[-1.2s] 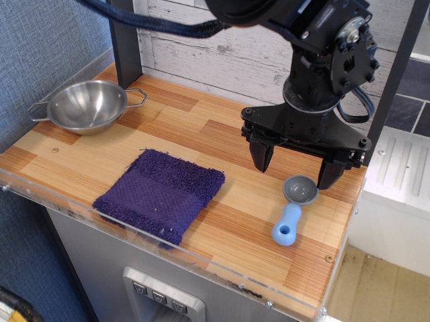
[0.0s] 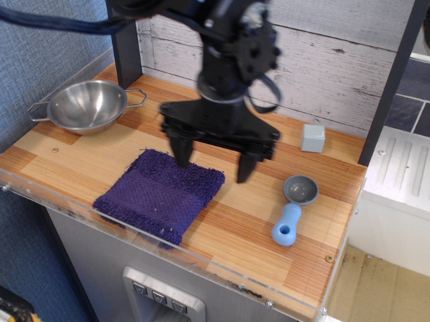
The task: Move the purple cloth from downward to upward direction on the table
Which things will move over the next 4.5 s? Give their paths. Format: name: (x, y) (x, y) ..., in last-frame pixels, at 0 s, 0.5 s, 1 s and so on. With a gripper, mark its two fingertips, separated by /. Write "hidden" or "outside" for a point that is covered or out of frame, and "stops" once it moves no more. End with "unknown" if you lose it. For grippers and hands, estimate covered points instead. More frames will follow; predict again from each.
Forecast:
purple cloth: (161, 194) (161, 194) (161, 194) (162, 192) (172, 183) (197, 164) (225, 144) (230, 139) stops
black robot gripper: (182, 166)/(241, 182) (150, 171)/(205, 183) (130, 184)/(180, 197) (131, 191)/(178, 203) (143, 185)/(187, 197) (169, 165)/(212, 177) (198, 145)/(241, 154) (204, 140)/(245, 149) (203, 135)/(245, 145) (198, 129)/(243, 140)

